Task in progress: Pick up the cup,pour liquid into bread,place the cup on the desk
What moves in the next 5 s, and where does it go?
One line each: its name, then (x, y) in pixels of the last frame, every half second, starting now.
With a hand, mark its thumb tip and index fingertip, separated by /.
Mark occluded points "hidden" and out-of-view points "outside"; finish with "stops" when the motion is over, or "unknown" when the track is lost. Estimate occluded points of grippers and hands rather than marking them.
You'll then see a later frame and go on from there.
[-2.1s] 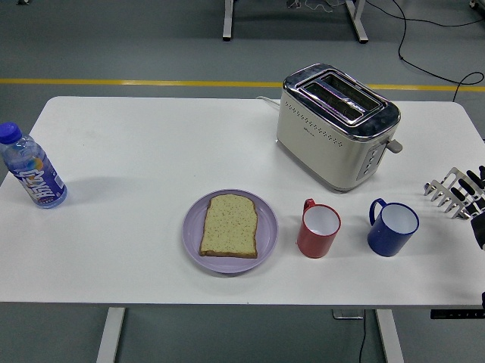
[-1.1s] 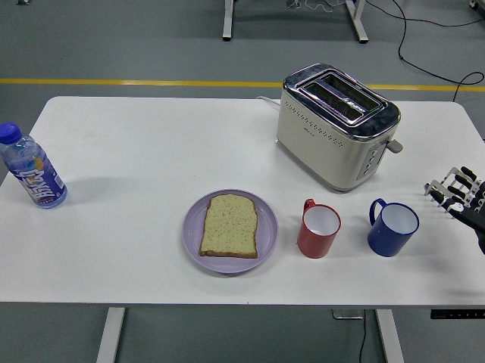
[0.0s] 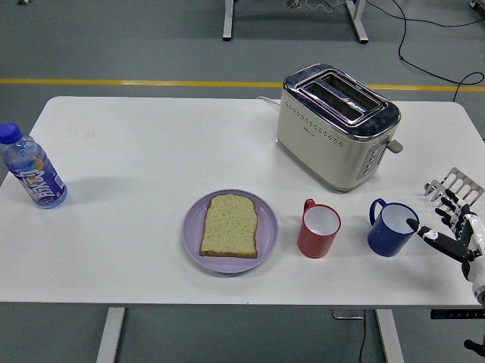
five-fingered robot hand: (408, 220)/(446, 191) (394, 225)/(430, 193) (386, 228)/(423, 195) (379, 231)/(415, 197) (376, 233)/(411, 200) (374, 233)/(410, 201) (373, 232)/(409, 200) (372, 231)/(408, 200) (371, 230)/(408, 199) (371, 228)/(407, 198) (371, 226)/(403, 199)

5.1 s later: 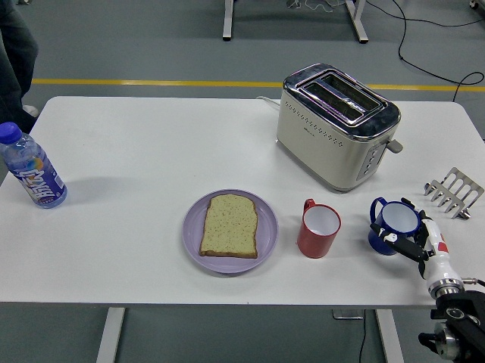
blue mug: (394, 227) (394, 226) (394, 226) (395, 225) (397, 224) (404, 221) (417, 215) (428, 203) (421, 202) (404, 192) (370, 175)
five-fingered robot hand: (371, 225)/(402, 199) (371, 225)/(400, 199) (372, 225)/(401, 200) (374, 223)/(403, 201) (377, 221)/(406, 201) (384, 218)/(414, 198) (396, 212)/(427, 192) (406, 200)/(440, 180) (399, 201)/(433, 177) (381, 195)/(414, 167) (348, 182)/(377, 148)

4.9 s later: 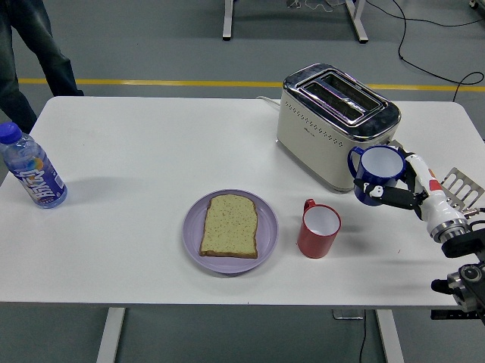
blue mug: (378, 175) (337, 173) (315, 165) (289, 153) (271, 150) (263, 155) stops
five-fingered robot hand: (355, 181)/(386, 148) (317, 185)/(341, 147) (296, 181)/(316, 138) (268, 174)/(286, 127) (255, 173)/(261, 124) (253, 178)/(247, 131) (255, 177)/(238, 134) (259, 173)/(236, 133) (261, 175)/(237, 136) (261, 176)/(238, 136) (254, 175)/(242, 132)

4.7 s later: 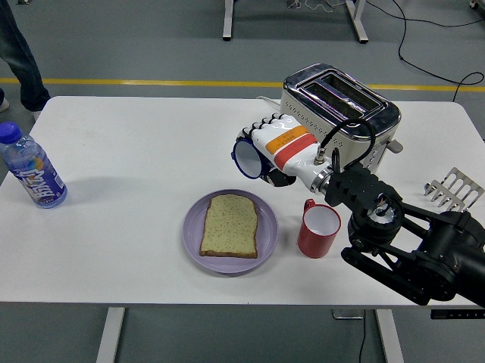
blue mug: (261, 156) (261, 153) (255, 163) (249, 164) (268, 162) (294, 160) (331, 158) (371, 157) (410, 166) (425, 182) (413, 201)
five-fingered robot hand: (260, 176)/(239, 136) (250, 175)/(245, 129) (239, 185)/(252, 135) (231, 182)/(249, 134) (250, 178)/(269, 132) (275, 174)/(297, 130) (311, 168)/(337, 128) (349, 162)/(380, 127) (387, 168)/(423, 139) (401, 184)/(438, 157) (390, 203)/(425, 176)

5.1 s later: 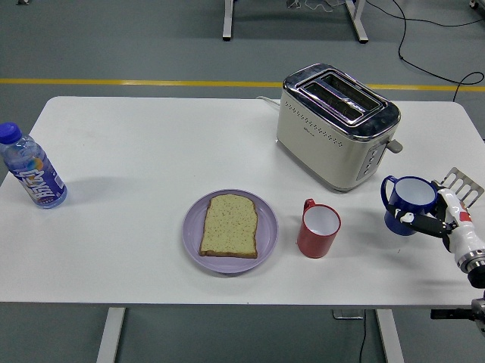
blue mug: (409, 205) (399, 210) (394, 216) (390, 219) (388, 220) (389, 220) (391, 220) (394, 222) stops
five-fingered robot hand: (387, 207)/(421, 179) (377, 212)/(410, 185) (373, 217)/(405, 191) (369, 220)/(401, 195) (366, 221)/(398, 196) (368, 220)/(399, 196) (370, 220)/(401, 196) (372, 222)/(404, 198) (372, 224)/(404, 199) stops

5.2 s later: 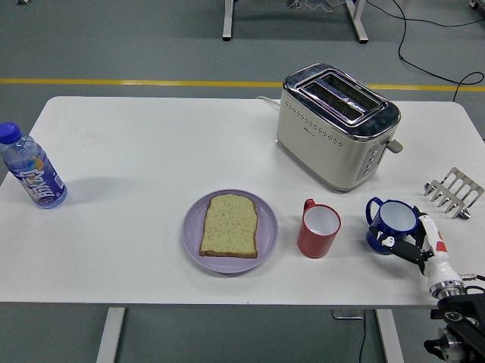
five-fingered robot hand: (370, 228)/(401, 203) (369, 228)/(400, 203) (368, 229)/(399, 204) (368, 231)/(397, 204) (368, 233)/(396, 204) (367, 234)/(389, 202) (367, 234)/(391, 197) (368, 234)/(398, 194) (370, 234)/(401, 193) (369, 231)/(404, 189) (374, 220)/(413, 177)

